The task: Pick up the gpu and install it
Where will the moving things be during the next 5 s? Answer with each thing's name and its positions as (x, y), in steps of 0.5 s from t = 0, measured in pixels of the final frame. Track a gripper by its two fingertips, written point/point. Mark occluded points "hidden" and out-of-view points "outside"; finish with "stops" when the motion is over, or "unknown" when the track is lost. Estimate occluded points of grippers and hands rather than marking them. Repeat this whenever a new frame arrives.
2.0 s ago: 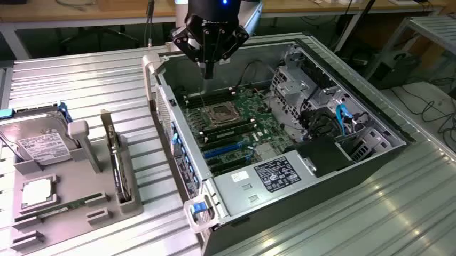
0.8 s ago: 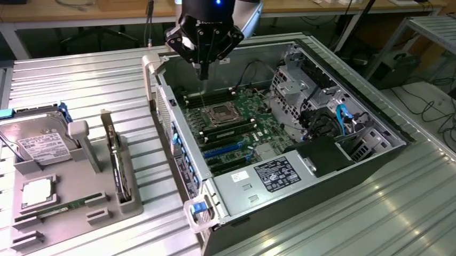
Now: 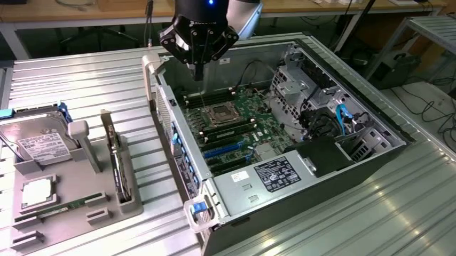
gripper: (198, 77)/(198, 77) (195, 77)/(195, 77) (192, 78)/(191, 78) (187, 79)/(187, 79) (181, 80)/(181, 80) (176, 81)/(176, 81) (171, 82)/(170, 82) (165, 83)/(165, 83) (159, 85)/(159, 85) (154, 87)/(154, 87) (150, 89)/(150, 89)

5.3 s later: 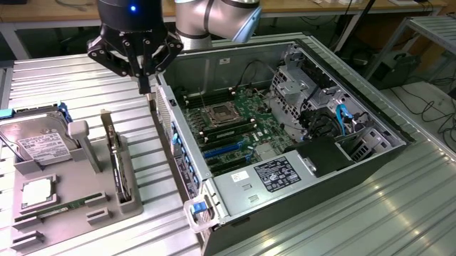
gripper: (146, 90)/(146, 90) (139, 91)/(138, 92) (130, 94)/(130, 94) (122, 96)/(122, 96) (111, 99)/(110, 99) (84, 105)/(84, 105) (91, 104)/(77, 107) (101, 101)/(65, 107) (104, 102)/(63, 110) (106, 110)/(65, 118) (108, 118)/(68, 126)

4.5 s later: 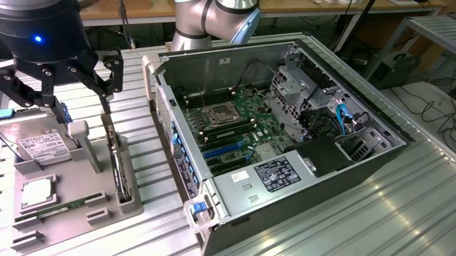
gripper: (106, 110)/(65, 118) (108, 118)/(68, 126) (110, 124)/(71, 132) (111, 129)/(73, 138) (113, 133)/(75, 142) (114, 136)/(77, 145) (118, 140)/(82, 149) (119, 143)/(84, 152) (120, 146)/(86, 155) (122, 148)/(88, 158) (123, 151)/(90, 160)

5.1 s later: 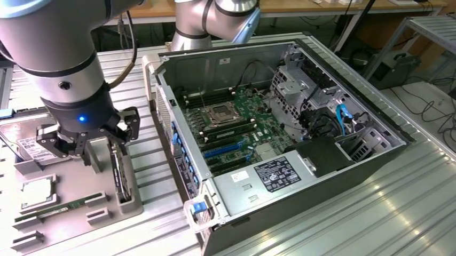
gripper: (123, 152)/(90, 161) (126, 154)/(94, 163) (127, 156)/(96, 165) (128, 159)/(97, 168) (130, 161)/(99, 170) (131, 163)/(101, 172) (132, 166)/(103, 175) (129, 169)/(108, 176) (129, 169)/(108, 176) (126, 171)/(112, 175) (126, 171)/(112, 176)

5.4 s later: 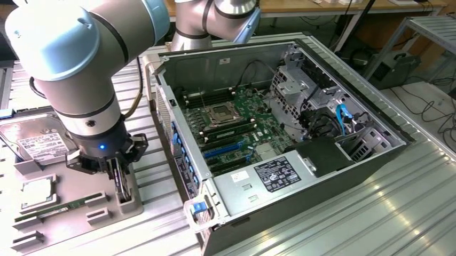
graphics card: (118, 159) (118, 159) (118, 159) (118, 159) (118, 159) (118, 159) (117, 158) (116, 156) (115, 153) (114, 151) (113, 148)
gripper: (127, 172)/(113, 176) (127, 172)/(114, 176) (127, 172)/(114, 176) (126, 172)/(117, 175) (127, 172)/(117, 175) (127, 172)/(117, 175) (126, 171)/(117, 174) (125, 169)/(116, 172) (125, 167)/(115, 170) (124, 164)/(114, 167) (123, 161)/(113, 164)

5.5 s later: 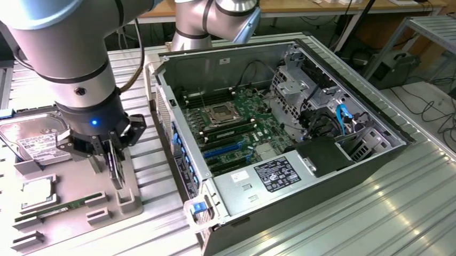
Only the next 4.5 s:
graphics card: (111, 145) (109, 140) (107, 136) (106, 132) (103, 127) (101, 121) (100, 116) (98, 111) (95, 104) (93, 99)
gripper: (122, 158)/(111, 161) (120, 154)/(109, 156) (119, 150)/(108, 152) (117, 146)/(106, 149) (115, 140)/(104, 142) (113, 135)/(101, 138) (111, 129)/(99, 132) (110, 124)/(97, 127) (108, 119)/(95, 122) (105, 112)/(92, 115)

